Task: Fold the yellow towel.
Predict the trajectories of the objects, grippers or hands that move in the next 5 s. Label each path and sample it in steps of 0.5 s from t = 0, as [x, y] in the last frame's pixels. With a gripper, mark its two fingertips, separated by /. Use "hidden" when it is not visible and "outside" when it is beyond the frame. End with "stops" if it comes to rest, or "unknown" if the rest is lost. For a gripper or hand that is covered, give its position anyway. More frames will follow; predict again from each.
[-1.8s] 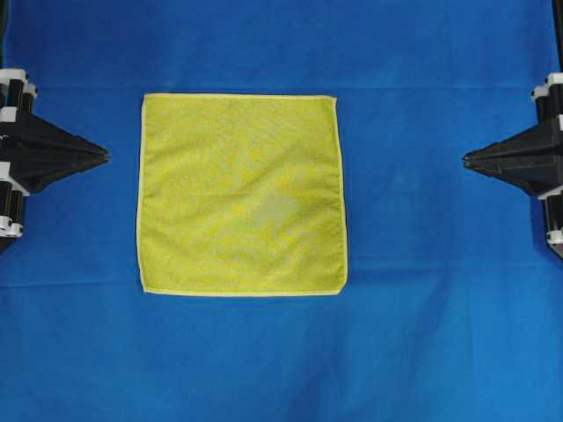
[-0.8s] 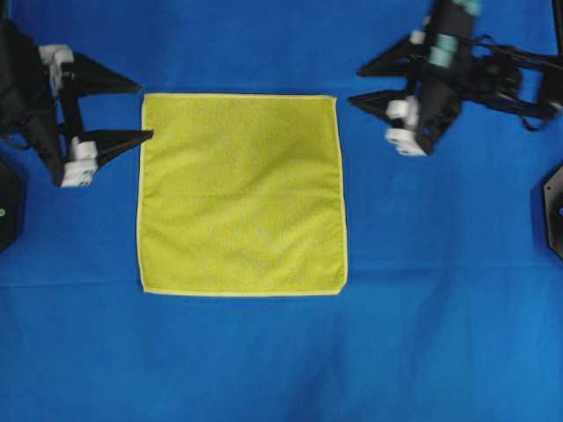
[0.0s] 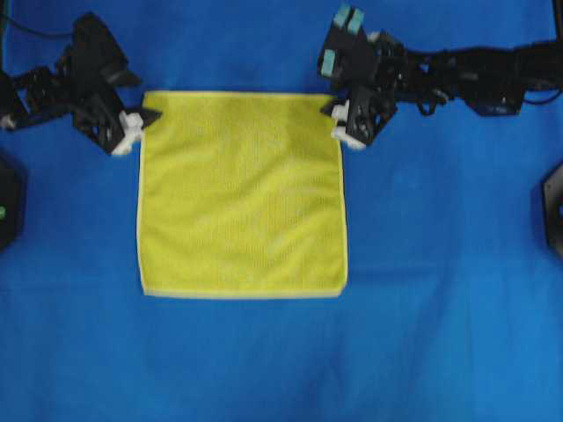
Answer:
yellow towel: [242, 194] [242, 192] [243, 189] [245, 186] [244, 217] [244, 234] [243, 239] [243, 239] [242, 237] [242, 235] [249, 225]
robot's left gripper: [143, 77]/[168, 117] [151, 92]/[155, 100] [157, 86]/[161, 93] [155, 92]/[158, 99] [154, 189]/[154, 197] [151, 270]/[150, 278] [155, 266]/[153, 288] [154, 226]/[151, 271] [158, 175]/[162, 216] [150, 192]/[152, 202] [157, 189]/[158, 197]
robot's right gripper: [317, 118]/[333, 78] [321, 103]/[326, 88] [327, 101]/[333, 86] [328, 100]/[333, 84] [329, 179]/[332, 163] [332, 251]/[334, 233] [325, 263]/[328, 228] [325, 253]/[328, 201] [322, 210]/[332, 164] [327, 200]/[330, 184] [329, 193]/[333, 176]

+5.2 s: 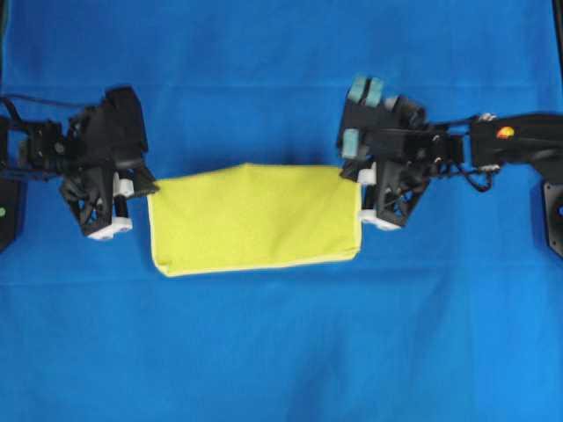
yellow towel: [253, 219] [259, 184] [278, 170] [297, 157] [311, 157] [376, 158] [354, 167] [330, 166] [321, 166] [308, 160] [307, 165]
robot's left gripper: [162, 182]/[163, 191] [163, 180]/[164, 189] [221, 232]/[220, 242] [315, 262]/[313, 273] [326, 266]/[323, 276] [403, 273]/[400, 283] [350, 268]/[348, 277] [296, 263]/[295, 272] [299, 249]/[291, 288] [268, 225]/[258, 276] [221, 187]/[214, 241]
robot's right gripper: [338, 181]/[342, 164] [343, 166]/[348, 148] [349, 85]/[357, 69] [307, 43]/[315, 26] [316, 46]/[324, 29] [378, 51]/[387, 35] [343, 57]/[350, 42] [307, 65]/[314, 49] [299, 80]/[318, 38] [309, 76]/[330, 31] [375, 110]/[394, 61]

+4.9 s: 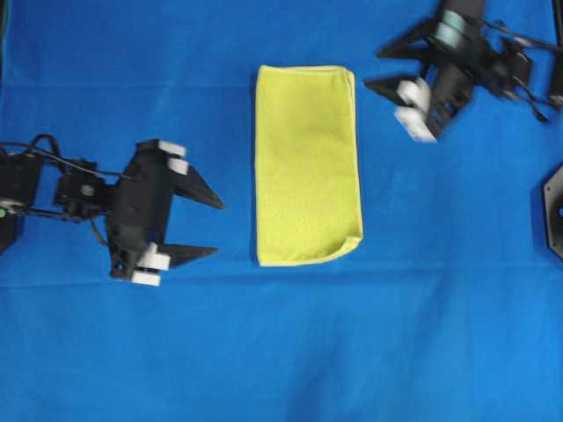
yellow towel: [307, 165] [307, 165] [307, 165] [307, 165] [307, 165] [306, 163] [306, 161] [304, 151] [303, 159] [302, 184] [302, 190]
robot's left gripper: [228, 202]/[218, 255] [173, 150]/[172, 202] [173, 141]/[173, 192] [229, 76]/[241, 122] [258, 52]/[275, 89] [263, 63]/[272, 80] [269, 66]/[272, 72] [265, 40]/[268, 46] [262, 87]/[264, 94] [255, 182]/[255, 190] [266, 219]/[265, 226]
robot's right gripper: [360, 94]/[382, 46] [419, 145]/[432, 97] [413, 144]/[428, 96] [371, 88]/[395, 44] [334, 85]/[356, 47] [337, 82]/[349, 62] [341, 78]/[350, 64] [348, 54]/[357, 41] [347, 95]/[355, 79] [345, 183]/[351, 166] [343, 219]/[348, 202]

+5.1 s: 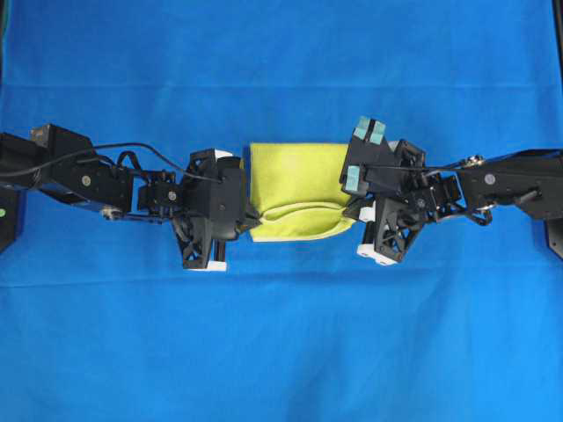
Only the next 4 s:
robot's left gripper: [266, 218]/[266, 226] [266, 200]/[263, 238] [222, 182]/[218, 224] [128, 166]/[122, 210] [93, 172]/[87, 213] stops
robot's right gripper: [341, 220]/[346, 203] [335, 246]/[345, 201] [368, 227]/[378, 176] [443, 200]/[449, 144] [477, 187]/[482, 138] stops

